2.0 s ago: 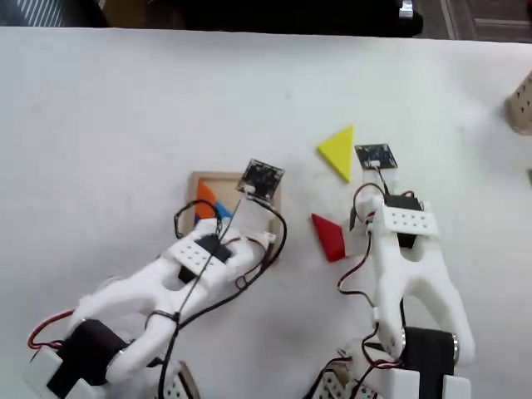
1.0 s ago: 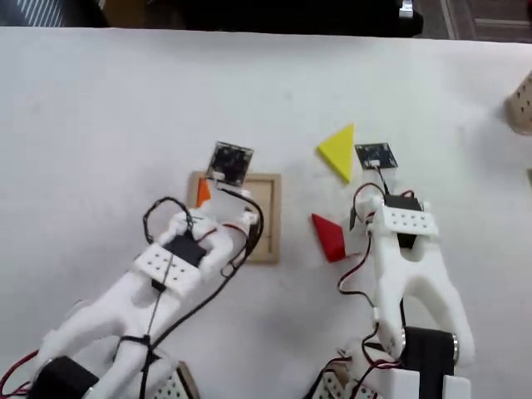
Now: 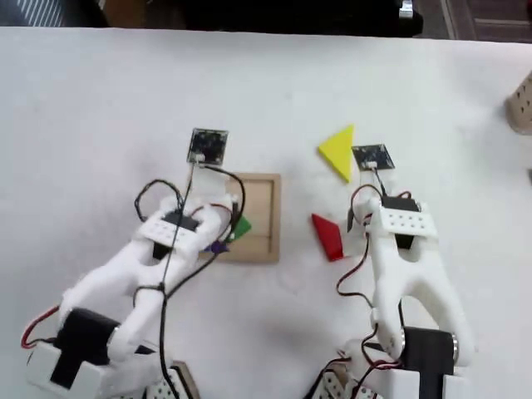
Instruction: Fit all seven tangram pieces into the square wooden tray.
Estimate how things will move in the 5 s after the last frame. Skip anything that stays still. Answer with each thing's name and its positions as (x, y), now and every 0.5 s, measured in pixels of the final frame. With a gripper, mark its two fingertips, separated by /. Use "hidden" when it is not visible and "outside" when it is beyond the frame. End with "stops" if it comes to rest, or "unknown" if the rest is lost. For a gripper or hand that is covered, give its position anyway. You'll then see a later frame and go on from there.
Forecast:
left gripper: (209, 214)/(221, 216) (211, 215)/(222, 217) (213, 216)/(224, 219) (216, 215)/(225, 220) (218, 215)/(226, 221) (218, 216)/(227, 222) (219, 215)/(228, 221) (219, 216)/(228, 222) (218, 218)/(227, 224) (219, 222)/(229, 229) (227, 231)/(237, 238)

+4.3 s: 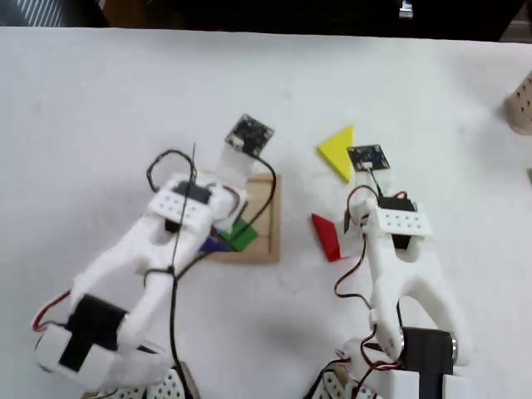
left gripper: (216, 219)/(226, 226) (224, 228)/(234, 235) (233, 237)/(243, 244) (239, 243)/(249, 249) (239, 239)/(250, 244) (231, 234)/(244, 239) (194, 228)/(209, 232) (160, 221)/(177, 222) (146, 214)/(163, 214) (131, 212)/(149, 209) (142, 210)/(158, 209)
right gripper: (357, 242)/(369, 241) (358, 242)/(369, 241) (358, 242)/(370, 241) (358, 242)/(370, 241) (358, 242)/(370, 241) (358, 242)/(370, 241) (371, 235)/(383, 235) (381, 221)/(396, 223) (371, 209)/(389, 212) (359, 214)/(379, 216) (365, 214)/(386, 218)

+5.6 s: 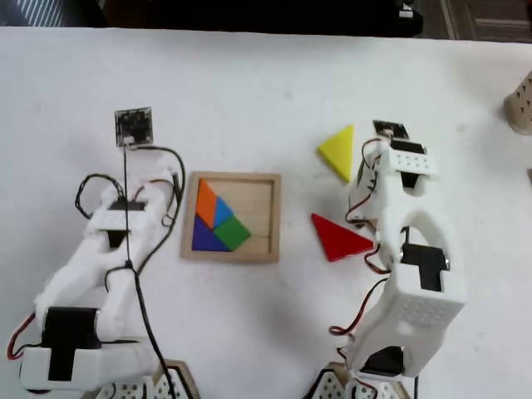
small tan triangle: (379, 219) (377, 222) (378, 223) (380, 225) (380, 225) (375, 225) (368, 225) hidden hidden hidden hidden
left gripper: (151, 213)/(167, 212) (151, 213)/(167, 212) (151, 213)/(167, 212) (151, 213)/(167, 212) (151, 213)/(167, 212) (151, 213)/(167, 212) (151, 213)/(167, 212) (147, 212)/(163, 211) (144, 211)/(159, 209) stops
right gripper: (366, 216)/(386, 219) (362, 218)/(381, 218) (364, 219)/(381, 218) (373, 219)/(387, 221) (376, 219)/(389, 221) (371, 220)/(383, 221) (363, 221)/(376, 221) (328, 230)/(336, 226) (292, 238)/(295, 230) (256, 247)/(255, 234) (265, 240)/(269, 227)

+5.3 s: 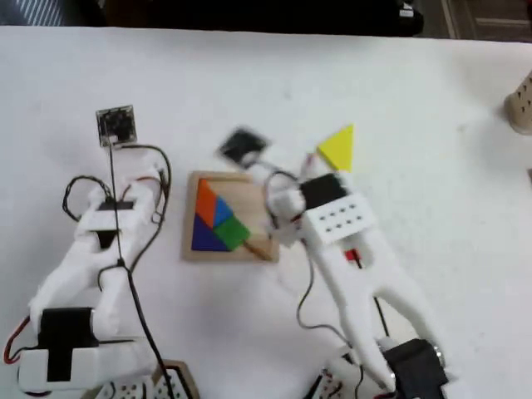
left gripper: (140, 210)/(155, 208) (185, 209)/(201, 211) (219, 231)/(233, 236) (253, 254)/(264, 262) (253, 246)/(266, 254) (250, 258)/(261, 268) (255, 259)/(265, 269) (257, 250)/(267, 260) (263, 239)/(276, 248) (260, 246)/(271, 254) (251, 240)/(262, 247)
right gripper: (280, 230)/(293, 218) (362, 242)/(381, 240) stops

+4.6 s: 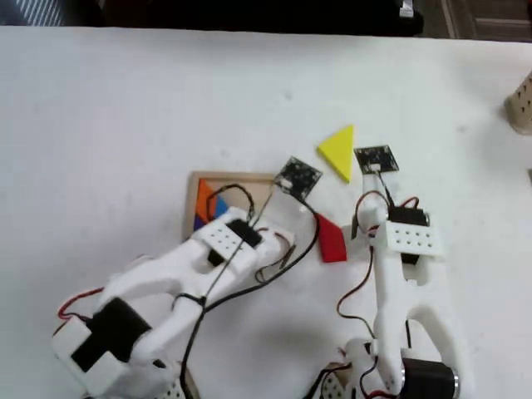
left gripper: (258, 249)/(269, 256) (249, 238)/(260, 244) (241, 231)/(254, 237) (234, 225)/(247, 230) (226, 219)/(240, 223) (201, 210)/(222, 210) (181, 205)/(209, 200) (170, 203)/(205, 192) (163, 202)/(201, 188) (162, 200)/(199, 188) (164, 198)/(199, 188)
right gripper: (362, 246)/(381, 244) (362, 246)/(381, 244) (362, 246)/(381, 244) (362, 246)/(381, 244) (362, 246)/(381, 244) (362, 246)/(381, 244) (362, 246)/(381, 244) (362, 246)/(381, 244) (364, 243)/(383, 242) (356, 242)/(374, 238) (337, 247)/(355, 237)

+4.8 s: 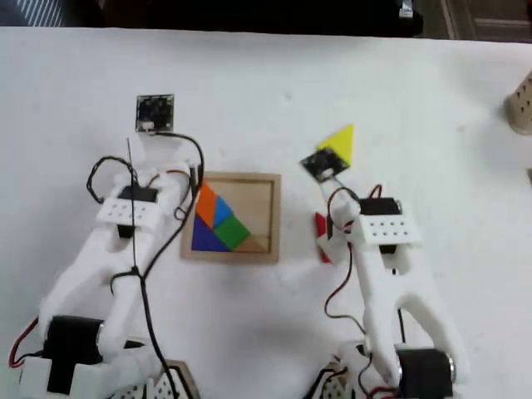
large red triangle: (338, 243) (341, 241) (344, 240) (346, 241) (347, 244) (349, 247) (351, 248) (353, 250) (355, 251) (366, 261) (375, 271)
left gripper: (164, 198)/(198, 189) (164, 198)/(200, 188) (165, 198)/(202, 187) (165, 198)/(204, 186) (165, 198)/(204, 186) (165, 198)/(204, 185) stops
right gripper: (339, 247)/(357, 238) (335, 246)/(351, 237) (331, 246)/(346, 236) (329, 244)/(344, 234) (330, 241)/(345, 232) (331, 239)/(347, 230) (335, 242)/(351, 233) (341, 250)/(357, 241) (346, 258)/(363, 249) (349, 259)/(366, 250) (352, 256)/(369, 248)

